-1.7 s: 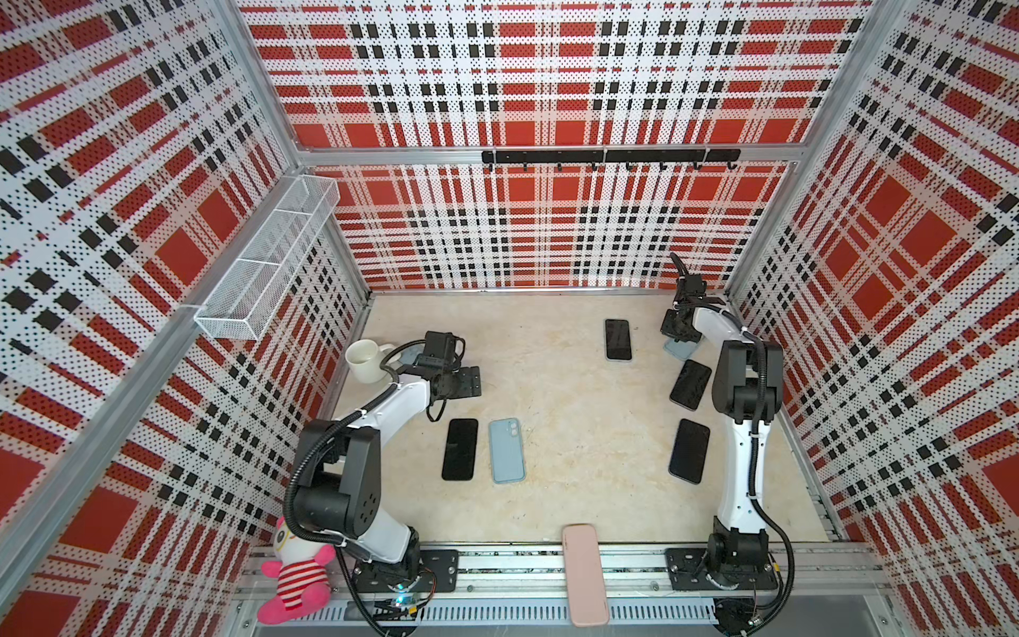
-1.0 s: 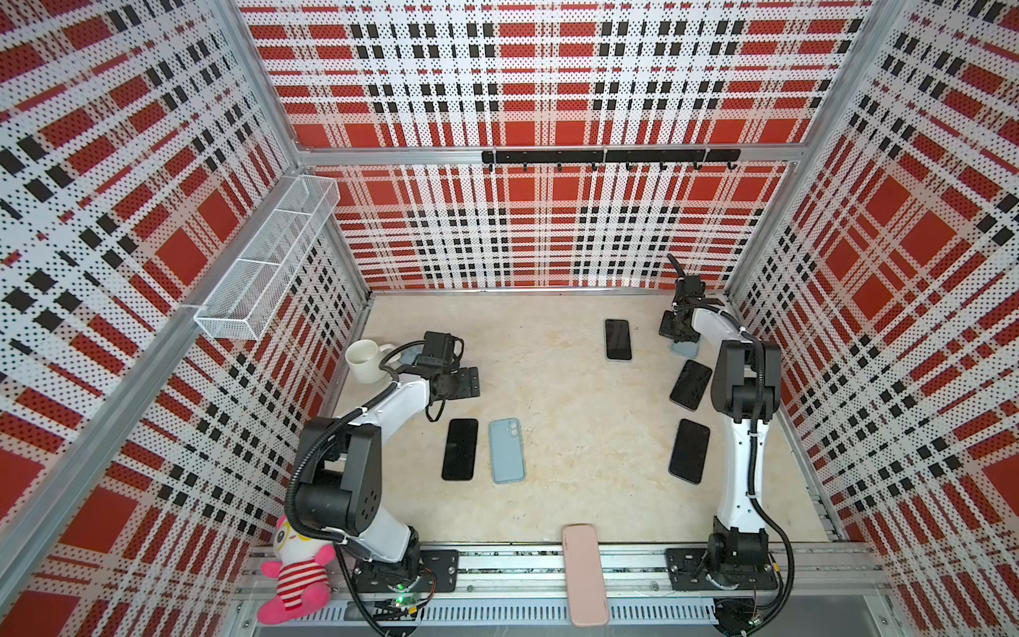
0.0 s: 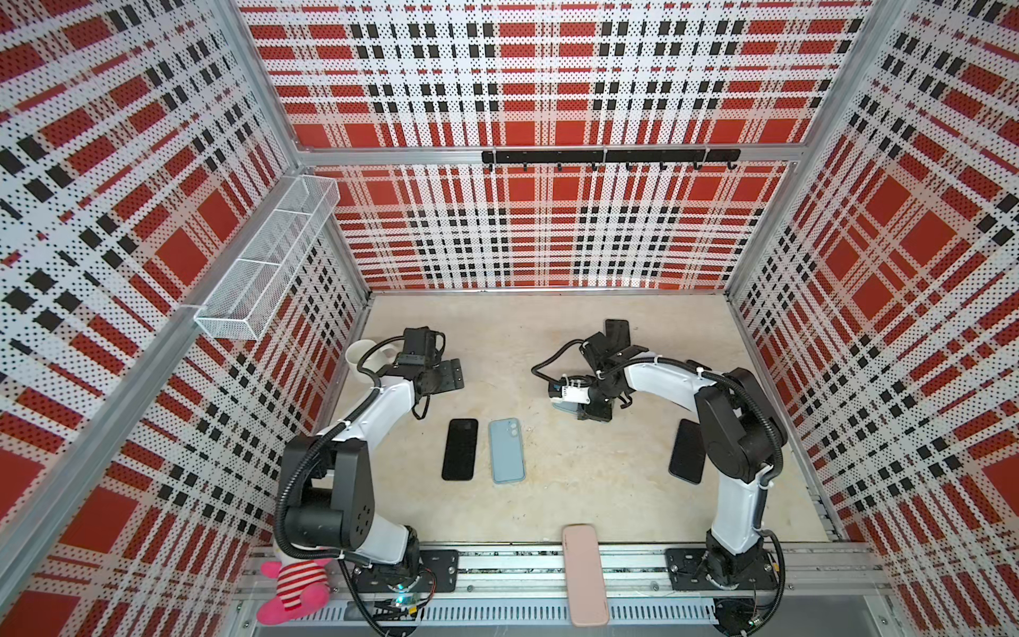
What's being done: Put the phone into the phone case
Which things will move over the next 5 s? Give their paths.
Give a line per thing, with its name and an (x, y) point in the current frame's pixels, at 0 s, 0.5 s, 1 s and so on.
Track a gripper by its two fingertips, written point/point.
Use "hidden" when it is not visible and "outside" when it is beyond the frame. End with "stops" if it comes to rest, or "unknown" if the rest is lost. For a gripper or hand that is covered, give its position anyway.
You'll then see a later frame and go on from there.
black phone: (460, 449) (460, 449) (460, 449) (460, 449) (460, 449) (460, 449) (460, 449) (461, 449) (462, 449) (462, 445) (469, 419)
robot's left gripper: (424, 382)/(457, 375) (445, 403)/(483, 397) (440, 434)/(478, 422) (437, 442)/(476, 430) (438, 446)/(477, 435) (436, 458)/(476, 451) (441, 454)/(480, 451) (444, 454)/(482, 452) (450, 452)/(481, 451) (449, 450)/(479, 448) (459, 416)/(487, 413)
robot's right gripper: (581, 418)/(581, 410) (586, 398)/(596, 377) (612, 399)/(626, 398) (609, 410)/(613, 410) (597, 406)/(609, 405) (587, 403)/(623, 402) (597, 412)/(627, 411) (602, 418)/(627, 421) (602, 421)/(623, 422) (591, 419)/(607, 420) (585, 416)/(601, 417)

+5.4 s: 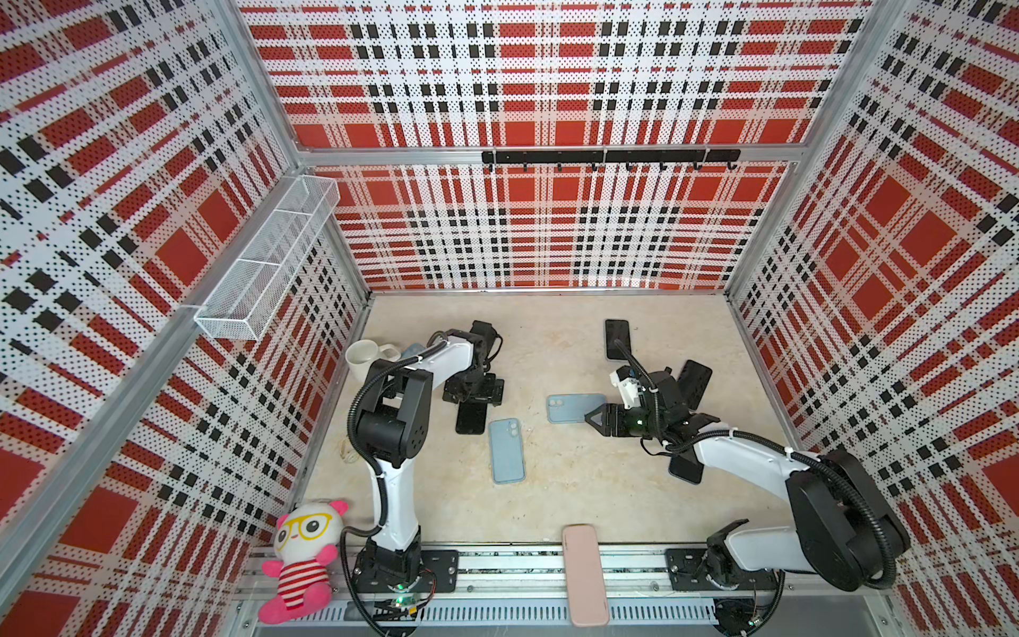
black phone: (473, 408) (476, 408) (481, 396) (492, 391) (505, 389) (508, 387) (512, 393) (559, 370) (622, 376) (641, 398) (625, 401)
robot's left gripper: (458, 401)/(494, 404) (464, 403)/(491, 406) (468, 392)/(495, 390) (485, 394)/(505, 376) (496, 399)/(506, 373) (495, 392)/(503, 367) (502, 402)/(510, 376) (500, 388)/(512, 357) (535, 399)/(556, 392) (536, 406)/(552, 405) (542, 405)/(549, 405)
robot's right gripper: (586, 418)/(602, 419) (586, 413)/(602, 413) (552, 410)/(565, 407) (526, 409)/(537, 406) (511, 406)/(525, 403) (524, 404)/(540, 401) (520, 401)/(525, 400) (547, 380)/(549, 380) (648, 377)/(651, 378) (649, 405)/(652, 406) (644, 400)/(646, 402)

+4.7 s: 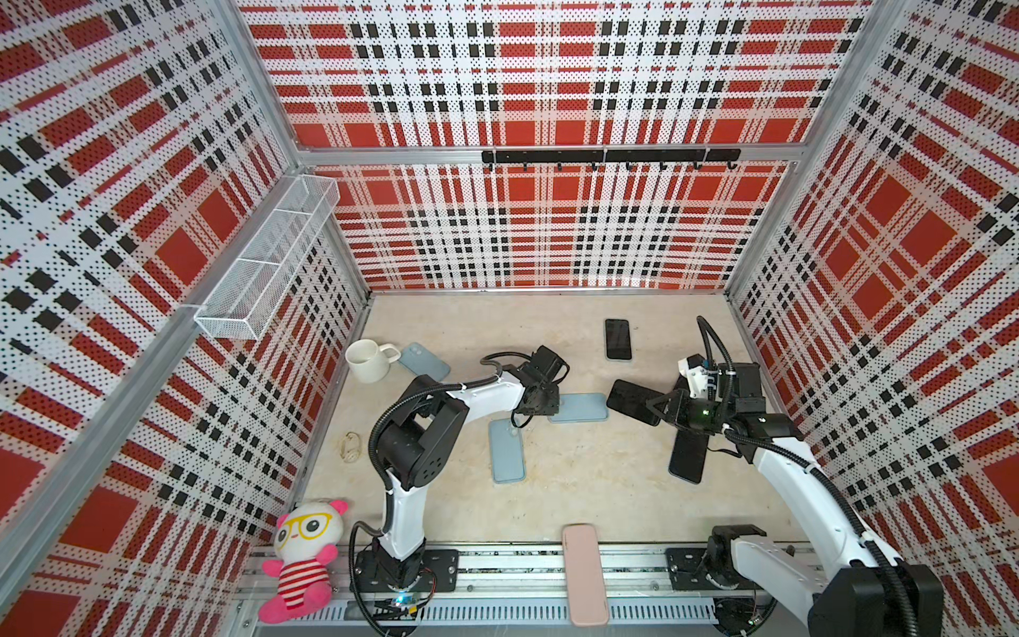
light blue phone case: (576, 408) (570, 412) (566, 418) stops
black phone: (640, 403) (615, 400) (595, 404) (584, 411) (581, 414) (580, 414) (575, 415) (563, 414) stops
robot's right gripper: (648, 404)/(651, 406) (627, 398)/(629, 400) (605, 401)/(607, 402) (593, 408)/(595, 409) (592, 412)/(593, 414) (591, 414)/(593, 416) (589, 415)/(590, 416) (574, 413)/(576, 415) (571, 414)/(575, 417) (572, 412)/(586, 417) (591, 414)/(601, 416)

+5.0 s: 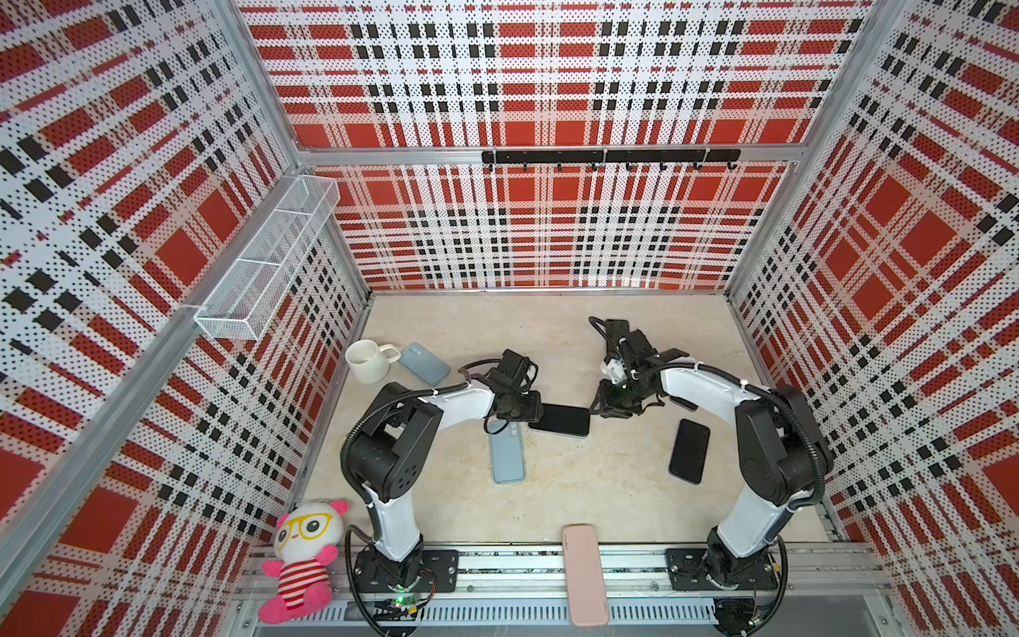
robot's right gripper: (590, 412)/(600, 414) (586, 426)/(593, 428) (586, 430)/(590, 431) (587, 433)/(590, 434) (587, 436)/(590, 437) (587, 437)/(590, 437) (587, 436)/(591, 436) (593, 412)/(601, 412) stops

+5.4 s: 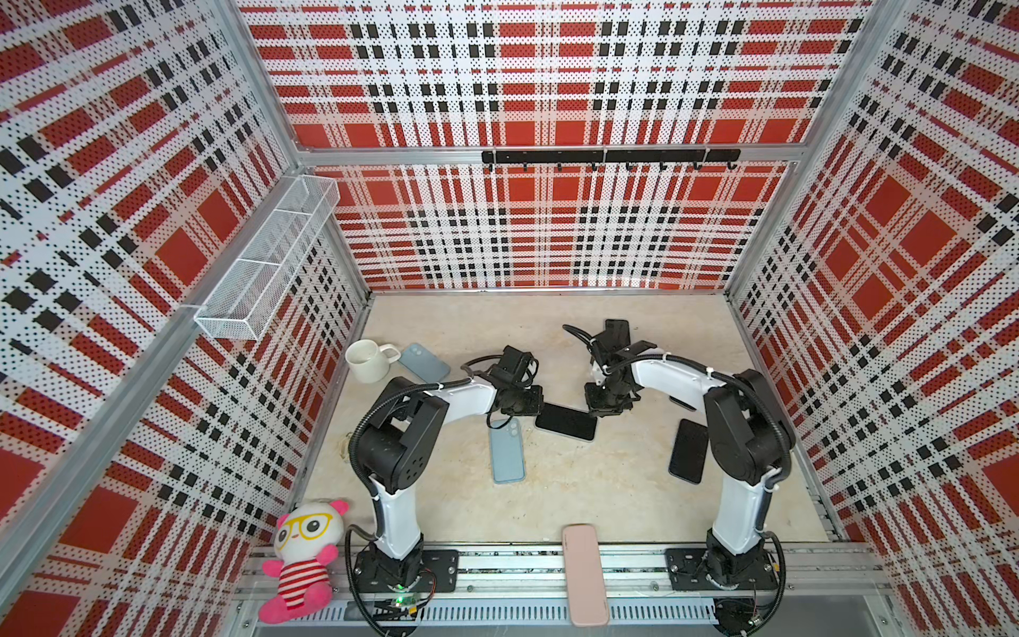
light blue phone case: (565, 422) (565, 422) (561, 426) (555, 428) (554, 428) (555, 428) (557, 425) (574, 369) (584, 343) stops
black phone: (565, 422) (565, 422) (561, 426) (555, 427) (554, 427) (555, 427) (557, 423) (574, 368) (584, 341) stops
robot's left gripper: (539, 408)/(544, 408) (526, 400)/(541, 399) (534, 452)/(550, 450) (507, 366)/(523, 362) (463, 356)/(480, 353) (451, 358)/(467, 354) stops
robot's right gripper: (591, 413)/(599, 413) (599, 399)/(605, 399) (592, 427)/(597, 427) (577, 420)/(590, 418) (545, 437)/(581, 422) (546, 447)/(576, 432) (549, 443)/(576, 431) (567, 369)/(595, 367) (576, 352)/(602, 349) (574, 352)/(599, 350) (583, 353)/(618, 348)

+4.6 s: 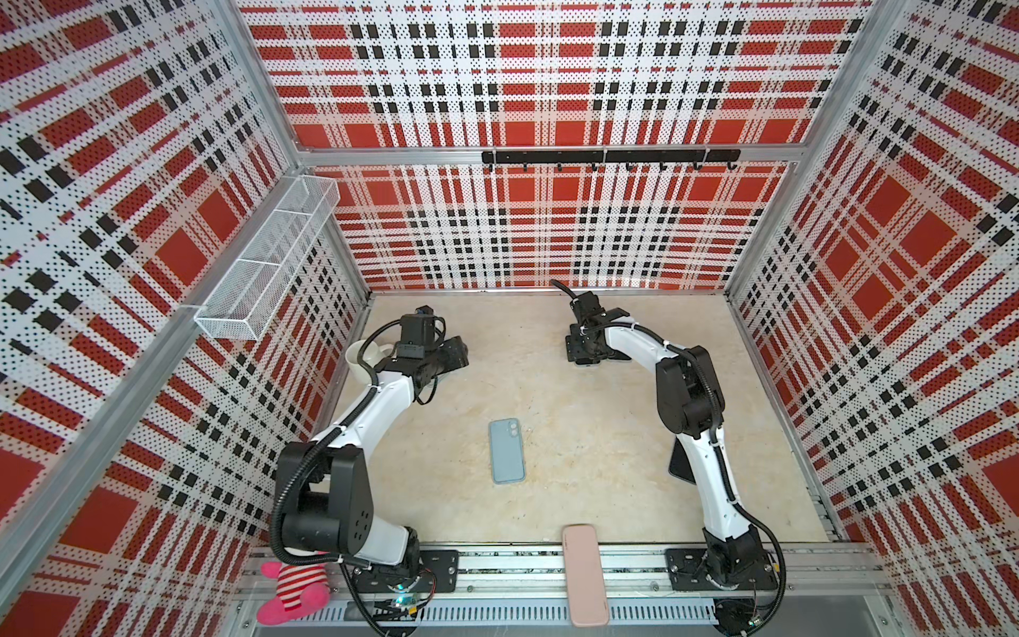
light blue phone case: (506, 449) (506, 449) (506, 449) (506, 449) (506, 449) (519, 446) (529, 435) (551, 422) (564, 425) stops
robot's left gripper: (443, 356)/(466, 348) (453, 352)/(478, 348) (487, 379)/(510, 388) (499, 415)/(518, 427) (494, 419)/(513, 431) (502, 420)/(511, 426) (504, 415)/(505, 415) (522, 414)/(523, 414) (531, 416)/(543, 415) (530, 401)/(549, 399) (515, 405)/(535, 399)
robot's right gripper: (573, 353)/(600, 350) (589, 352)/(626, 347) (607, 387)/(641, 382) (603, 404)/(631, 401) (613, 403)/(640, 401) (619, 404)/(647, 402) (639, 404)/(670, 407) (676, 425)/(715, 439) (665, 447)/(706, 462) (671, 449)/(704, 461) (653, 447)/(682, 453)

